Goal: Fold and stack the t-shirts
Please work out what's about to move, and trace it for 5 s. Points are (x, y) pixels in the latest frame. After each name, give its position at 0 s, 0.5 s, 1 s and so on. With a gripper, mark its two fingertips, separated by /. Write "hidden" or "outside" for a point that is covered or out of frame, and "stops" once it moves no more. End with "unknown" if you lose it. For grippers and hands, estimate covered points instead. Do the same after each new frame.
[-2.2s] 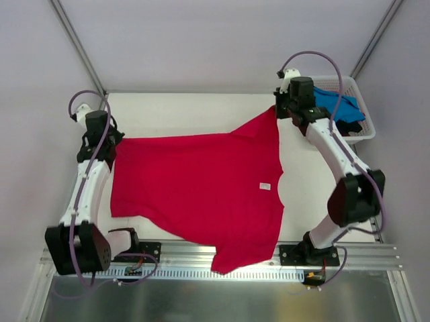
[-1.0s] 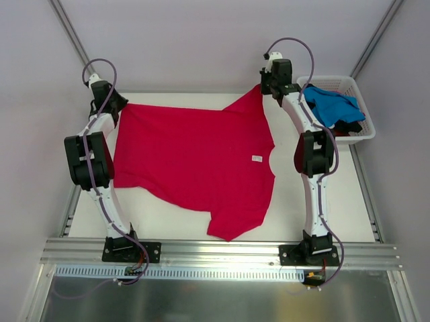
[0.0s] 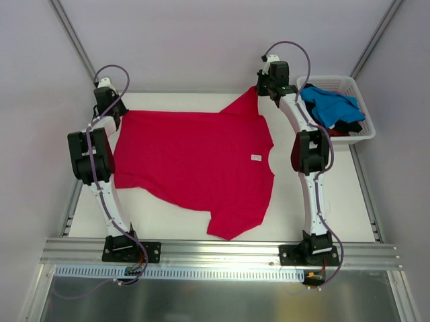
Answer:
red t-shirt: (200, 160) (200, 160) (200, 162) (200, 166) (200, 173) stops
robot's left gripper: (122, 106)/(123, 106) (125, 105)/(126, 105) (125, 115)/(126, 115) (124, 112)/(124, 112) (121, 119)/(122, 119) (124, 131)/(124, 131) (123, 133)/(124, 134) (115, 133)/(130, 138) (88, 115)/(109, 111) (140, 131)/(157, 123) (136, 142)/(155, 132)
robot's right gripper: (257, 89)/(257, 89) (256, 91)/(256, 91) (257, 90)/(257, 90) (259, 103)/(259, 103) (261, 121)/(261, 121) (262, 140)/(262, 140) (259, 157)/(259, 157) (252, 166)/(267, 161) (250, 157)/(267, 149) (253, 146)/(274, 145) (239, 163)/(253, 175)

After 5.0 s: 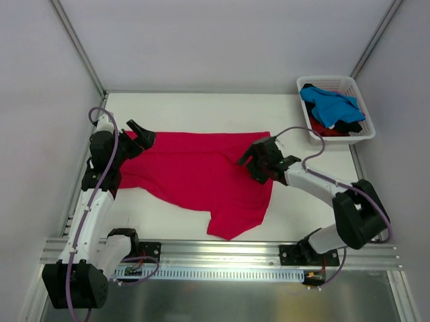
robot's left gripper: (136, 143)/(154, 133) (134, 148)/(153, 138) (133, 149)/(152, 140) (132, 153)/(151, 143) (132, 153)/(151, 143) (132, 155)/(152, 145) (133, 158)/(152, 148) (159, 162)/(176, 153) (159, 155)/(177, 147) (155, 157)/(174, 150) (148, 162)/(166, 153)
robot's right gripper: (237, 163)/(251, 175) (229, 152)/(238, 161) (235, 163)/(244, 169) (234, 160)/(240, 164) (238, 165)/(238, 165) (234, 158)/(234, 158) (236, 169)/(240, 171) (243, 173)/(256, 178) (248, 177)/(256, 180) (253, 180)/(254, 180) (256, 182)/(264, 183)

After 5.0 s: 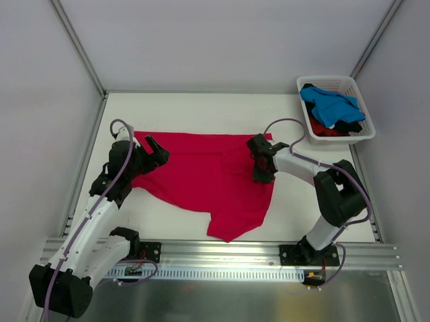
robot's left gripper: (149, 161)/(168, 152) (116, 187)/(129, 170) (108, 176)/(121, 165) (112, 175)/(122, 167) (115, 177)/(120, 173) (118, 175)/(118, 175) (113, 176)/(115, 175) (116, 188)/(121, 184) (114, 199)/(125, 186) (113, 217)/(120, 203) (113, 217)/(118, 204)
robot's right gripper: (258, 182)/(262, 182) (237, 170)/(256, 168) (239, 178)/(257, 176) (246, 175)/(264, 174) (248, 177)/(266, 177) (250, 180)/(268, 180) (253, 194)/(270, 198) (251, 202)/(269, 205) (249, 202)/(268, 204) (243, 192)/(262, 192) (247, 179)/(266, 181)

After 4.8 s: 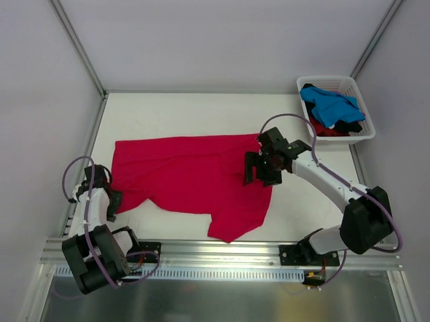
red t-shirt: (199, 180) (198, 180) (197, 180) (197, 180) (196, 180) (196, 180) (197, 180) (194, 177) (193, 175) (192, 172) (192, 170)
robot's left gripper: (113, 218)/(118, 205) (113, 212)/(116, 205) (110, 201)/(110, 200) (102, 189)/(102, 188) (99, 187)/(99, 186) (101, 189)/(102, 189) (102, 189)/(102, 188) (101, 190)/(102, 189) (102, 192)/(103, 191) (102, 198)/(102, 197) (100, 198)/(100, 198)
robot's right gripper: (244, 184)/(263, 185) (256, 176)/(274, 179) (258, 181)/(275, 184) (244, 229)/(262, 226) (253, 227)/(270, 231) (250, 222)/(251, 223) (258, 216)/(258, 216) (262, 204)/(262, 204) (256, 194)/(256, 194) (261, 183)/(261, 183) (261, 183)/(261, 183)

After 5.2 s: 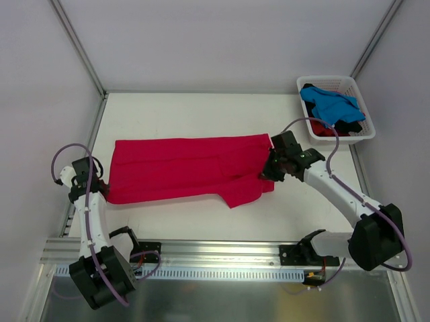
red t-shirt: (192, 169) (191, 167) (191, 165) (190, 163) (191, 162) (191, 161) stops
robot's left gripper: (99, 198)/(100, 197) (97, 193)/(98, 192) (97, 190)/(97, 189) (97, 178)/(98, 177) (100, 169)/(101, 168) (103, 165)/(104, 165) (105, 159)/(106, 159) (105, 159)/(107, 158) (87, 141)/(107, 126) (126, 165)/(144, 152) (126, 167)/(144, 154)
robot's right gripper: (260, 177)/(260, 177) (259, 172)/(259, 172) (257, 165)/(257, 165) (255, 160)/(255, 160) (253, 155)/(253, 155) (252, 152)/(252, 152) (252, 150)/(252, 150) (252, 148)/(252, 148) (242, 124)/(258, 131) (231, 171)/(247, 176) (226, 169)/(238, 176)

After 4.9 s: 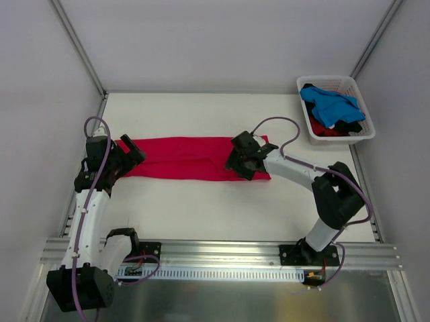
robot's left gripper: (126, 167)/(144, 154) (126, 167)/(144, 154) (126, 167)/(144, 154) (126, 171)/(142, 156) (128, 170)/(143, 157) (129, 165)/(143, 153) (130, 152)/(136, 146) (127, 153)/(144, 143) (135, 122)/(155, 132) (142, 134)/(159, 147) (115, 131)/(139, 131)
robot's right gripper: (226, 169)/(239, 175) (229, 169)/(236, 173) (232, 168)/(232, 168) (228, 147)/(228, 147) (226, 136)/(230, 137) (224, 132)/(236, 131) (238, 157)/(248, 157) (231, 155)/(251, 158) (225, 144)/(239, 162) (230, 150)/(238, 169) (232, 148)/(239, 167)

